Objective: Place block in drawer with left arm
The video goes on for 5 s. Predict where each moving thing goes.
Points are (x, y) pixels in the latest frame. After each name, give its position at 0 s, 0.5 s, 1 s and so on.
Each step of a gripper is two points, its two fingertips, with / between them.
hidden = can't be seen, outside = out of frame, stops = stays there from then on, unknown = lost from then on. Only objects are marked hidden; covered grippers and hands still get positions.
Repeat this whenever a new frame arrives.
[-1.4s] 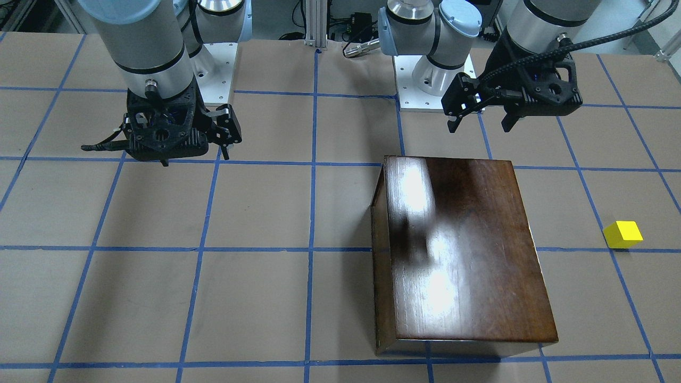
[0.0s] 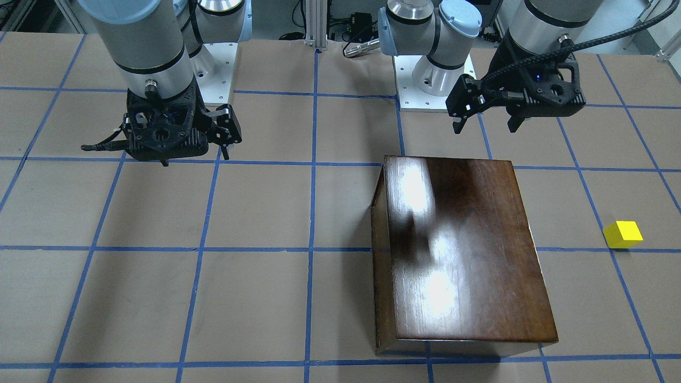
robot's left gripper: (508, 129)/(458, 130) (521, 138)/(472, 138) (575, 145)/(529, 145) (621, 156)/(579, 154) (641, 174)/(604, 172) (631, 212)/(597, 206) (605, 244)/(569, 235) (583, 254)/(547, 242) (570, 257)/(534, 244) (561, 261)/(527, 249) (560, 264)/(526, 252)

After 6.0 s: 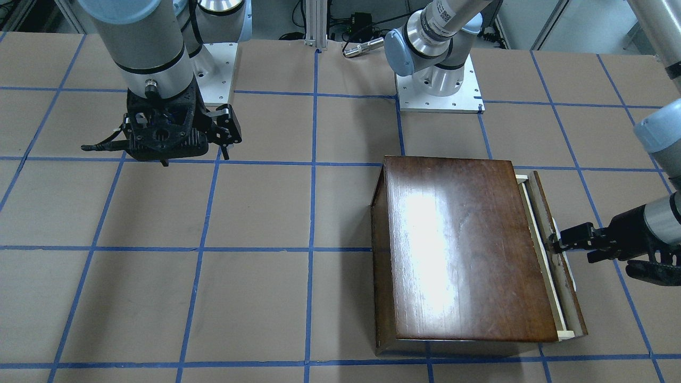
wooden drawer: (509, 256) (526, 256) (538, 256) (544, 256) stops
robot's left gripper: (585, 258)/(553, 249) (601, 253)/(569, 246) (612, 247)/(580, 241) (621, 243)/(589, 238) (641, 228)/(605, 224) (657, 178)/(616, 175) (641, 126)/(598, 123) (583, 124)/(537, 125) (517, 139)/(468, 142) (501, 162)/(449, 164) (501, 163)/(448, 165)

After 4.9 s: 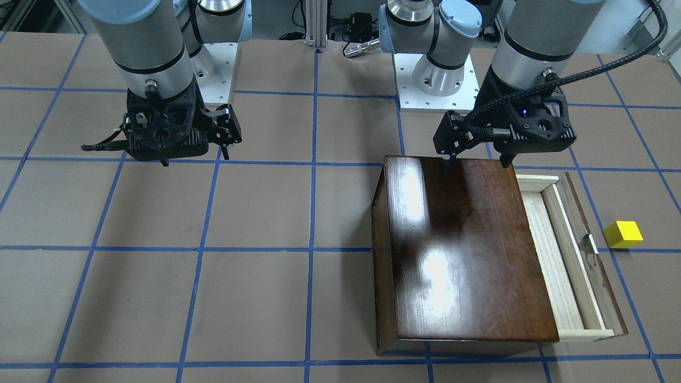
robot's left gripper: (501, 164)/(448, 166) (509, 162)/(456, 164) (574, 159)/(520, 156) (632, 153)/(579, 145) (674, 153)/(624, 138) (676, 166)/(634, 140) (668, 196)/(635, 164) (652, 224)/(630, 191) (639, 238)/(623, 205) (626, 243)/(611, 212) (624, 246)/(609, 214)

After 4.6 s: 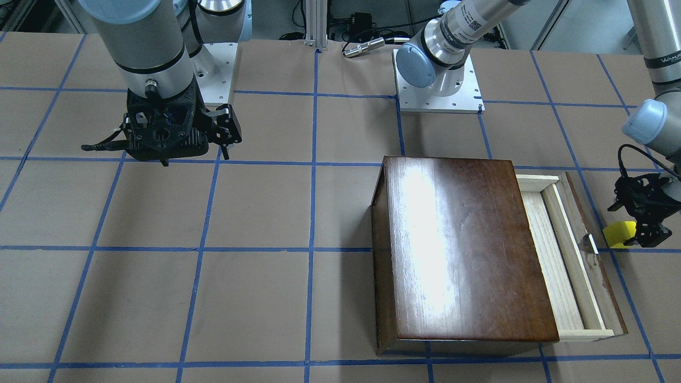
yellow block: (623, 234) (621, 232) (620, 231) (618, 229) (619, 229) (620, 229) (620, 230) (631, 226) (643, 220) (654, 209) (635, 212)
robot's left gripper: (625, 244)/(610, 212) (624, 246)/(609, 214) (622, 245)/(608, 215) (622, 244)/(609, 218) (621, 242)/(613, 225) (621, 243)/(613, 225) (621, 243)/(613, 225) (624, 242)/(615, 224) (650, 232)/(639, 213) (671, 219)/(660, 197) (634, 230)/(623, 205)

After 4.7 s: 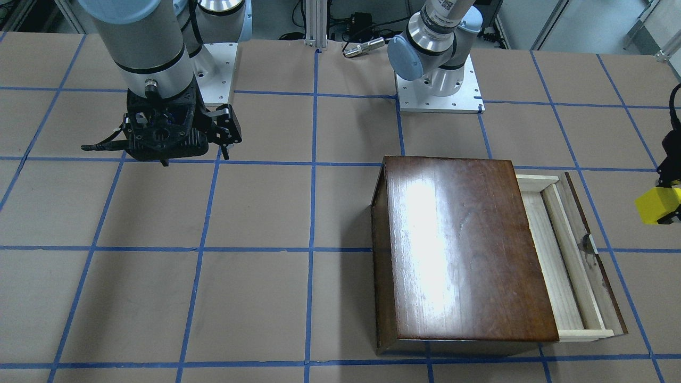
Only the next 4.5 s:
yellow block: (659, 204) (616, 219) (573, 233) (551, 242) (552, 246) (552, 250) stops
robot's left gripper: (661, 222)/(650, 198) (599, 240)/(588, 215) (559, 251)/(552, 226) (550, 258)/(543, 234) (566, 260)/(552, 219) (579, 201)/(561, 157) (586, 157)/(549, 118) (562, 148)/(511, 124) (512, 146)/(458, 136) (477, 140)/(426, 140)

